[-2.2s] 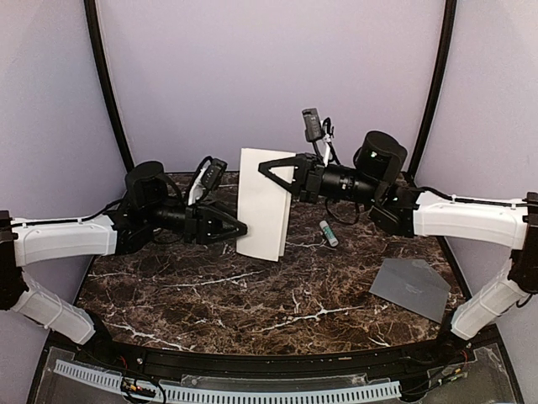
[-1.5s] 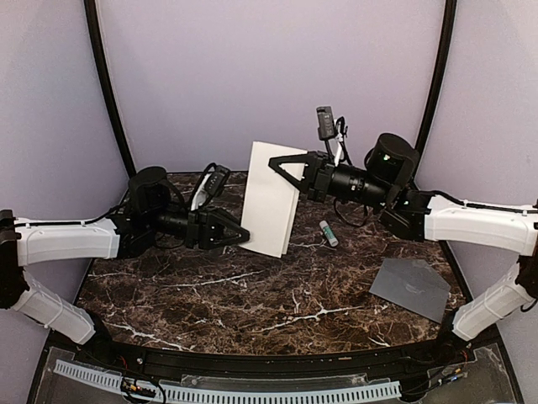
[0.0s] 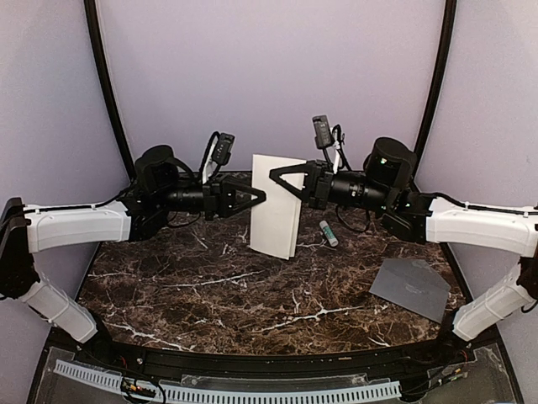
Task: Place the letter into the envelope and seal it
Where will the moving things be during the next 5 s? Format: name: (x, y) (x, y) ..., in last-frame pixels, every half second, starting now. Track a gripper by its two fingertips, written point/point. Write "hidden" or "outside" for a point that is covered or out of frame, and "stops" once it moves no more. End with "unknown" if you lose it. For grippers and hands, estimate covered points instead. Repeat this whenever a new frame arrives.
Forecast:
folded white letter: (277, 206) (245, 192) (214, 178) (212, 181) (212, 186) (212, 188) (214, 189) stops
grey envelope: (411, 288) (411, 288) (411, 288) (407, 290) (403, 292) (396, 297) (388, 303) (385, 306) stops
robot's left gripper: (265, 195)/(265, 196) (262, 197)/(262, 197) (207, 169)/(207, 169) (201, 174)/(202, 174) (202, 176)/(202, 176) (204, 178)/(204, 178) (206, 180)/(206, 180) (206, 180)/(206, 180) stops
robot's right gripper: (271, 173)/(271, 173) (283, 170)/(293, 167) (379, 179)/(406, 193) (419, 239)/(440, 259) (409, 252)/(425, 268) (393, 263)/(410, 275) (372, 267)/(393, 275) (381, 240)/(404, 249) (393, 250)/(410, 269) (384, 268)/(402, 287) (384, 273)/(398, 284)

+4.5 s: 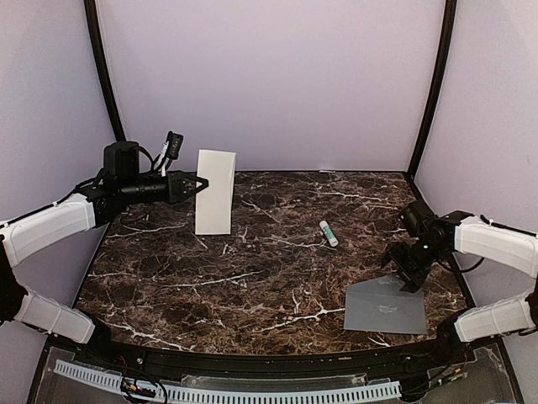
grey envelope: (385, 306) (386, 308) (388, 310) (388, 313) (388, 316) (388, 323) (388, 324) (388, 324) (388, 324) (394, 325) (396, 324)
robot's right gripper: (384, 267)/(402, 286) (384, 272)/(399, 284) (387, 279)/(391, 282) (376, 254)/(402, 264) (364, 275)/(387, 281) (364, 286)/(382, 291) (373, 287)/(394, 295) (381, 280)/(403, 304) (384, 287)/(402, 303) (390, 295)/(395, 299) (393, 297)/(397, 300)

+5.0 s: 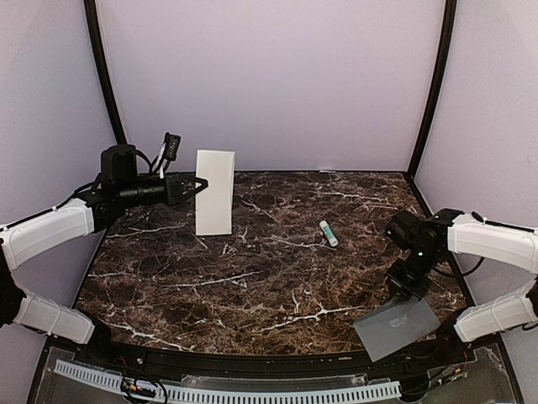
folded white letter: (214, 193) (214, 192) (211, 193) (181, 172) (204, 190) (229, 209) (250, 228) (258, 240) (263, 236) (276, 225) (288, 218)
grey envelope: (396, 325) (393, 317) (362, 304) (297, 282) (290, 282) (284, 281) stops
robot's left gripper: (206, 184)/(206, 184) (205, 183)/(206, 183) (203, 183)/(204, 183) (173, 165)/(174, 165) (170, 165)/(171, 165) (214, 184)/(214, 185) (244, 216)/(244, 216) (251, 229)/(251, 229) (252, 228)/(251, 230) (250, 233)/(250, 235) (250, 236)/(249, 239)
robot's right gripper: (393, 297)/(397, 300) (396, 299)/(397, 299) (360, 277)/(360, 277) (284, 268)/(285, 268) (245, 261)/(268, 262) (272, 177)/(297, 175) (255, 185)/(264, 178) (246, 210)/(250, 206) (256, 204)/(256, 204) (274, 189)/(274, 189) (289, 185)/(289, 185)

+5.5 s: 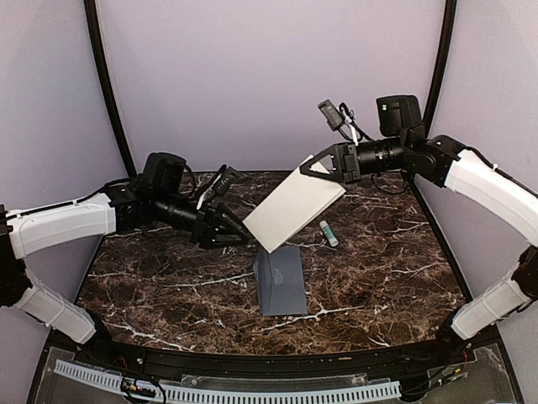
folded white letter: (295, 204) (283, 162) (273, 137) (274, 152) (277, 190) (277, 227) (277, 234) (277, 241) (274, 237) (263, 185) (255, 172)
robot's left gripper: (247, 230)/(247, 241) (231, 164)/(239, 175) (239, 162)/(236, 167) (238, 164)/(236, 166) (240, 188)/(240, 189) (243, 231)/(243, 231) (240, 238)/(240, 238) (240, 241)/(240, 241) (243, 225)/(242, 237) (238, 176)/(242, 184) (242, 177)/(240, 178)
robot's right gripper: (301, 170)/(301, 170) (308, 126)/(308, 126) (304, 111)/(304, 111) (305, 111)/(305, 111) (316, 134)/(325, 133) (280, 180)/(293, 174) (271, 228)/(274, 226) (269, 229)/(269, 228) (266, 223)/(266, 223) (269, 166)/(269, 166) (263, 153)/(263, 153)

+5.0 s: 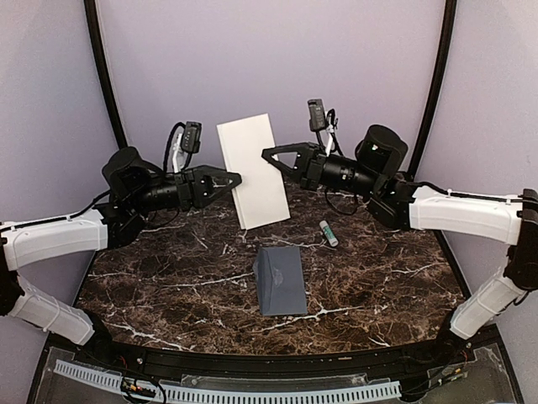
folded white letter: (254, 172) (256, 175) (261, 216) (264, 252) (259, 263) (252, 273) (247, 283) (246, 285) (247, 284) (250, 278) (245, 282)
robot's left gripper: (241, 177)/(240, 178) (242, 181)/(242, 181) (252, 229)/(252, 229) (255, 251)/(255, 251) (249, 265)/(249, 264) (244, 270)/(244, 270) (235, 282)/(235, 282) (235, 283)/(235, 283) (237, 281)/(237, 281) (240, 277)/(240, 276) (235, 280)/(235, 280)
robot's right gripper: (263, 153)/(263, 153) (266, 161)/(271, 156) (293, 184)/(313, 185) (297, 233)/(317, 235) (290, 261)/(305, 263) (282, 273)/(295, 275) (279, 273)/(293, 275) stops

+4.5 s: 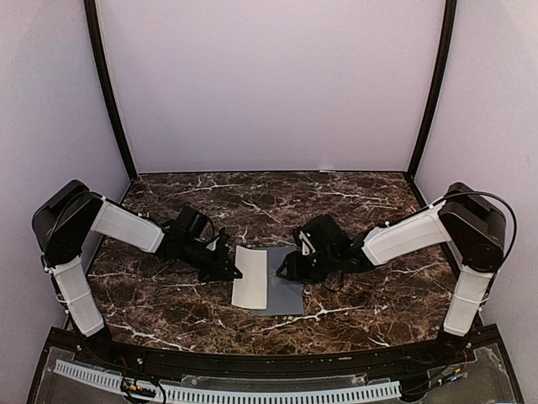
grey envelope: (274, 281) (274, 281) (274, 281) (274, 281) (273, 281) (272, 280) (272, 278) (268, 277) (267, 278) (262, 277) (260, 276)
robot's left gripper: (240, 276)/(241, 276) (234, 281)/(235, 281) (234, 279)/(235, 279) (235, 277)/(236, 276) (236, 278)/(237, 278) (240, 273)/(240, 273) (241, 272)/(241, 272) (241, 273)/(242, 273) (244, 271)/(246, 270) (230, 265)/(243, 261) (227, 260)/(240, 256)
robot's right gripper: (277, 274)/(290, 276) (278, 274)/(290, 276) (280, 260)/(296, 262) (284, 272)/(301, 274) (283, 274)/(299, 276) (282, 274)/(298, 276) (282, 274)/(297, 276) (279, 274)/(294, 276) (279, 273)/(295, 276) (285, 264)/(302, 267) (284, 266)/(301, 269)

